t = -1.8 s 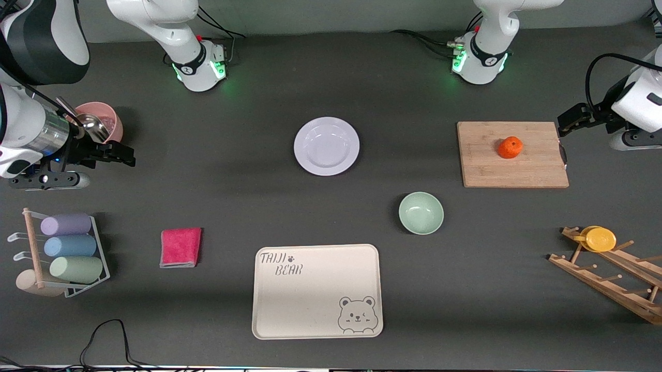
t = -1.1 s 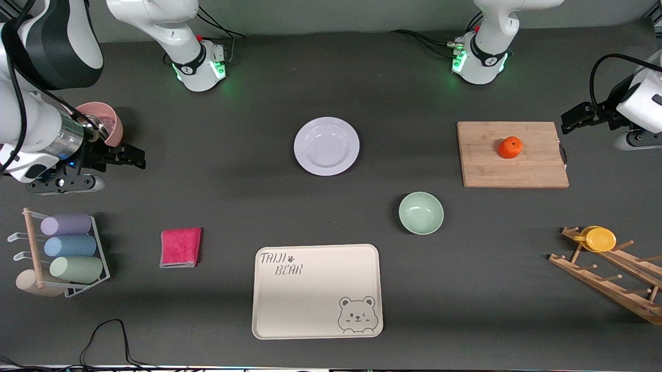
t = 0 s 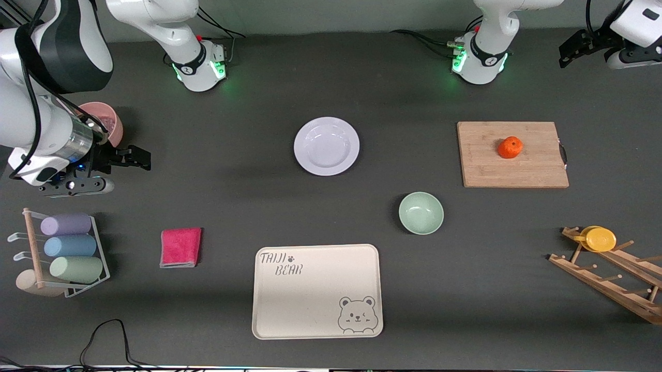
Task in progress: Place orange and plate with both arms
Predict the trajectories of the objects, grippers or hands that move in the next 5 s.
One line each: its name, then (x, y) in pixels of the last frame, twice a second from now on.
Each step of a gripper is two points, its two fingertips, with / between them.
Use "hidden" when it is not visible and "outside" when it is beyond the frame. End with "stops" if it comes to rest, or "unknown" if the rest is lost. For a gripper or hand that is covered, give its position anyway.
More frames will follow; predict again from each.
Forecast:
orange: (510, 148) (510, 148) (510, 148) (510, 148) (510, 148) (510, 148) (512, 148) (522, 147) (544, 139) (577, 125) (559, 124)
robot's left gripper: (562, 65)/(604, 59) (542, 91)/(580, 86) (520, 127)/(551, 123) (509, 145)/(537, 141) (501, 149)/(528, 146) (500, 148)/(527, 145) (502, 146)/(521, 144) (503, 145)/(522, 143) (533, 140)/(555, 136) (574, 117)/(604, 114) (558, 121)/(589, 119)

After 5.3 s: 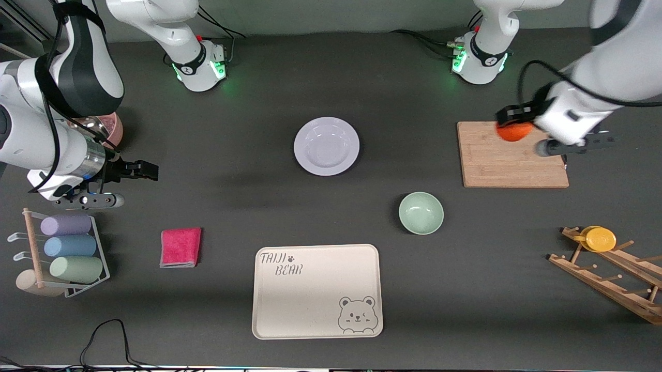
orange: (514, 126) (402, 135) hidden (330, 139) (330, 144) stops
robot's left gripper: (501, 124)/(529, 120) (383, 135)/(407, 127) (321, 136)/(343, 129) (307, 140)/(327, 136) (319, 144)/(337, 140) (320, 145)/(338, 141) (315, 146)/(341, 141) (321, 151)/(347, 146) (385, 154)/(418, 151) (505, 161)/(544, 156) (550, 154)/(591, 148)
robot's right gripper: (120, 178)/(155, 177) (120, 178)/(155, 177) (119, 178)/(154, 177) (118, 178)/(152, 177) (112, 176)/(147, 175) (111, 176)/(147, 175) (109, 175)/(145, 174) (111, 175)/(147, 174) (122, 172)/(156, 171) (129, 161)/(162, 160) (140, 157)/(173, 155)

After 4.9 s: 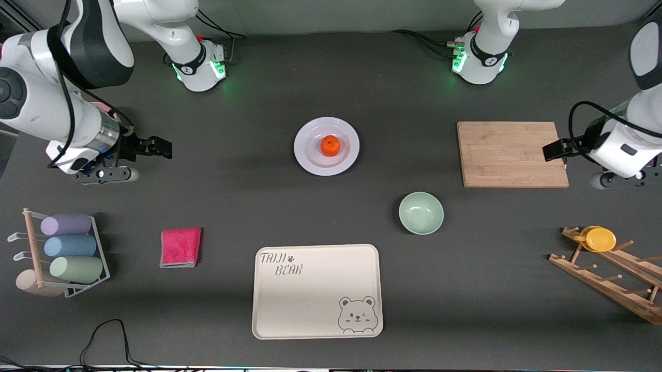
robot's left gripper: (548, 157)/(589, 151) (545, 141)/(587, 136) (540, 143)/(582, 139) (540, 145)/(581, 140) (538, 147)/(579, 143) (538, 147)/(579, 143) (536, 147)/(577, 143) stops
robot's right gripper: (137, 158)/(170, 155) (144, 156)/(178, 153) (143, 158)/(176, 156) (143, 159)/(176, 157) (171, 157)/(200, 156) (225, 156)/(250, 152) (252, 154)/(271, 146) (275, 161)/(287, 152) (286, 160)/(296, 150) (289, 159)/(299, 150) (295, 156)/(303, 148)

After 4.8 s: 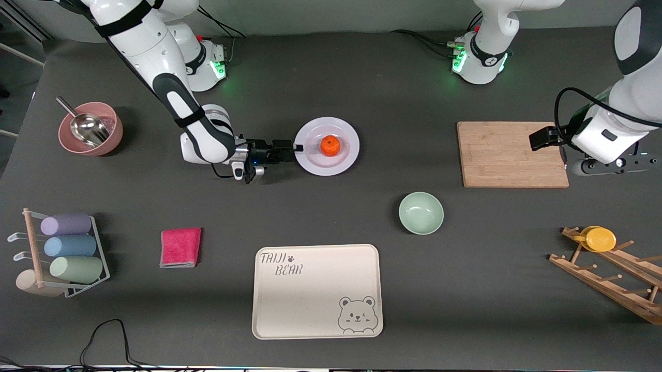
orange: (330, 146) (330, 146) (333, 149) (338, 154) (342, 159) (361, 176) (380, 201) (392, 232) (400, 256) (361, 247) (303, 234)
pale lavender plate: (327, 146) (327, 146) (330, 149) (334, 152) (338, 156) (354, 170) (373, 192) (385, 220) (394, 241) (355, 229) (297, 217)
robot's left gripper: (534, 147)/(575, 143) (533, 146)/(573, 142) (532, 146)/(572, 142) (529, 147)/(569, 144) (537, 147)/(578, 143) (540, 150)/(580, 145) (536, 156)/(576, 152) (529, 166)/(568, 163) (498, 188)/(537, 182) (469, 218)/(506, 210) (446, 234)/(482, 223)
robot's right gripper: (294, 157)/(303, 148) (298, 157)/(304, 150) (304, 154)/(306, 152) (307, 155)/(307, 154) (311, 161)/(312, 160) (324, 172)/(325, 171) (347, 189)/(348, 189) (355, 220)/(355, 220) (356, 237)/(357, 238) (317, 234)/(317, 234) (257, 216)/(257, 216)

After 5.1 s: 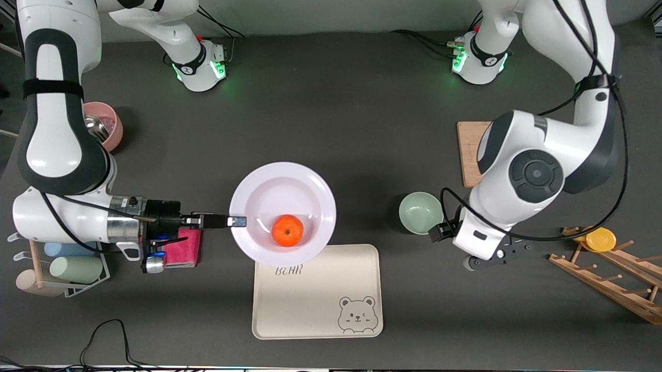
orange: (288, 230) (283, 258) (295, 282) (317, 303) (316, 307) (323, 306) (331, 301) stops
pale lavender plate: (282, 214) (277, 245) (286, 270) (303, 293) (304, 300) (312, 300) (320, 296) stops
robot's left gripper: (439, 237)/(474, 227) (458, 251)/(492, 243) (466, 252)/(498, 245) (466, 252)/(498, 245) (469, 251)/(501, 244) (469, 251)/(501, 244) (473, 250)/(506, 243) (486, 250)/(519, 242) (485, 247)/(518, 240) (508, 212)/(546, 206) (533, 156)/(577, 150)
robot's right gripper: (245, 222)/(246, 222) (244, 249)/(245, 250) (252, 282)/(252, 283) (268, 291)/(269, 291) (268, 299)/(268, 299) (280, 297)/(280, 297) (292, 292)/(293, 292) (281, 293)/(289, 293) (248, 300)/(268, 299) (197, 275)/(227, 274) (164, 237)/(197, 235)

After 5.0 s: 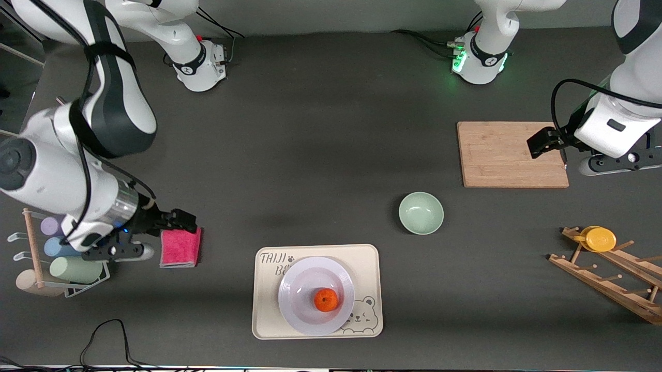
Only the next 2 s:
robot's left gripper: (534, 155)/(577, 149) (546, 144)/(591, 137) (548, 136)/(593, 129) (553, 133)/(598, 125) unknown
robot's right gripper: (161, 233)/(194, 231) (113, 191)/(147, 190) (75, 151)/(112, 152) (86, 150)/(124, 148) unknown

